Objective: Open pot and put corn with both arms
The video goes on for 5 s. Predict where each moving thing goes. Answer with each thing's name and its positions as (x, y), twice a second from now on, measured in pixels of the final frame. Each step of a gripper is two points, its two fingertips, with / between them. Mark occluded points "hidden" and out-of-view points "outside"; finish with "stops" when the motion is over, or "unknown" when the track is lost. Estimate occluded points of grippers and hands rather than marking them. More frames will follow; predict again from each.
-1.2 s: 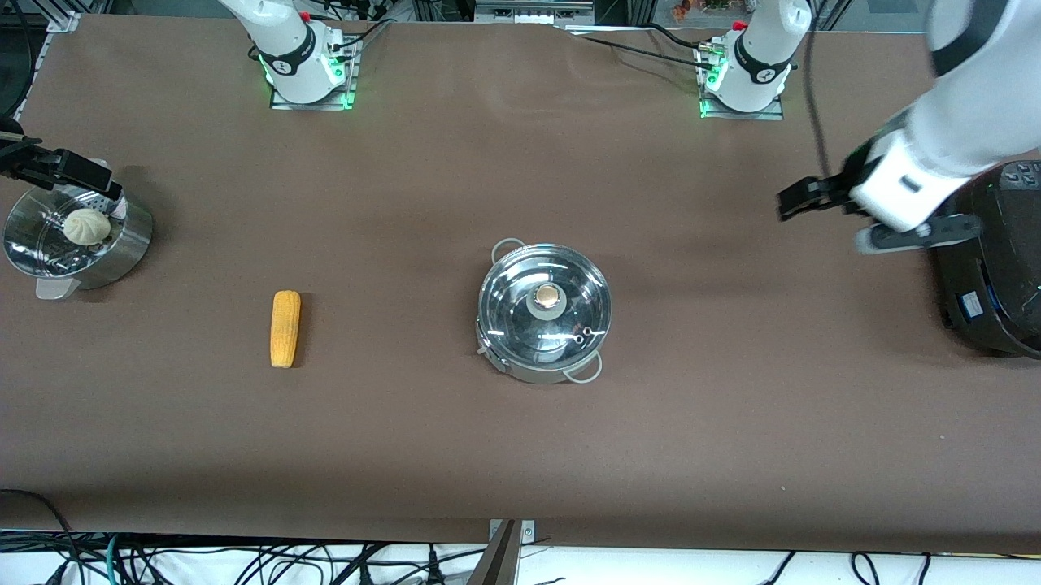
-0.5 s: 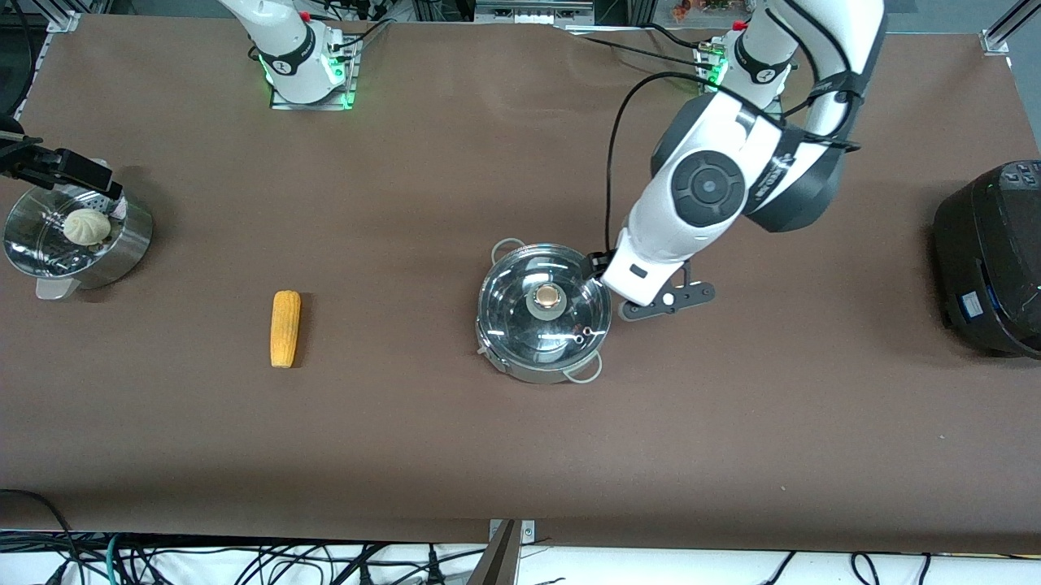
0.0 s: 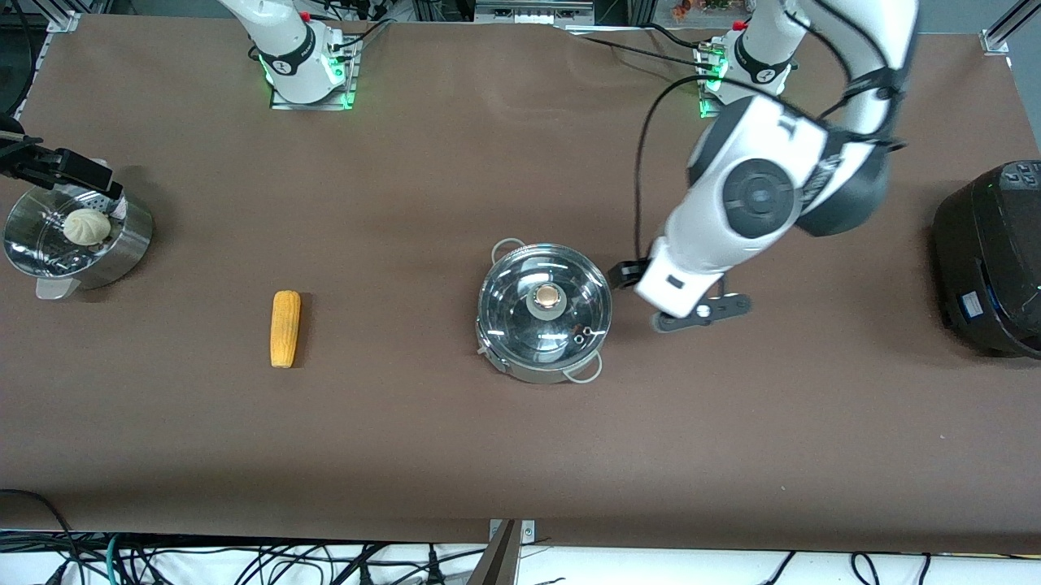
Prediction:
robot's left gripper: (623, 283)/(676, 272) (827, 207)/(887, 201) (846, 183)/(909, 177) (835, 188)/(897, 182) (731, 207)/(787, 198) (607, 246)/(658, 233) (548, 258)/(596, 246) (517, 277)/(563, 261) (517, 296)/(563, 278) (519, 303)/(563, 286) (525, 304)/(561, 290)
robot's right gripper: (56, 184)/(117, 193) (56, 184)/(117, 193) (56, 184)/(117, 193) (56, 184)/(117, 193) (56, 184)/(117, 193) (56, 184)/(117, 193) (58, 184)/(119, 193) (152, 237)/(205, 243) (215, 298)/(261, 306) (252, 314)/(292, 322) (270, 319)/(296, 324)

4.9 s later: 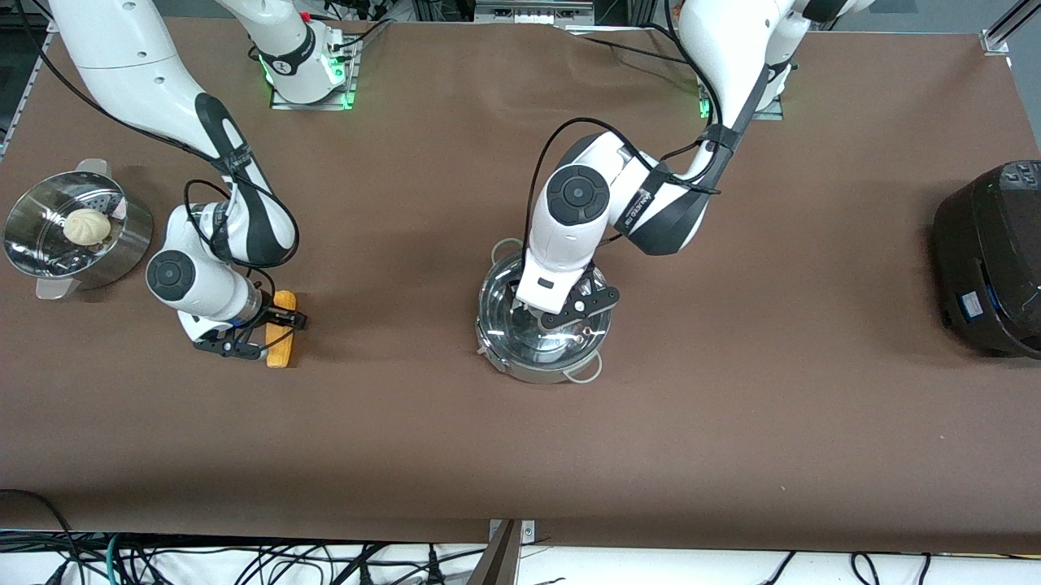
yellow corn cob: (281, 328) (277, 332) (279, 326) (284, 315) (403, 296) (506, 296) (521, 304) (546, 305) (564, 314) stops
glass pot lid with knob: (545, 304) (545, 304) (570, 295) (606, 281) (778, 248) (814, 255) (782, 281) (770, 292) stops
robot's left gripper: (523, 305)/(563, 289) (530, 303)/(555, 293) (534, 302)/(558, 293) (591, 273)/(619, 264) (766, 239)/(796, 236) (814, 248)/(839, 246) (780, 275)/(802, 274) (764, 286)/(793, 285) (810, 266)/(861, 264) (880, 227)/(944, 225) (887, 229)/(952, 226)
robot's right gripper: (266, 318)/(298, 324) (273, 324)/(292, 327) (264, 314)/(284, 317) (282, 304)/(304, 309) (400, 285)/(422, 293) (514, 294)/(518, 296) (530, 305)/(535, 308) (532, 291)/(563, 302) (516, 295)/(558, 310) (391, 292)/(441, 308) (212, 281)/(268, 289)

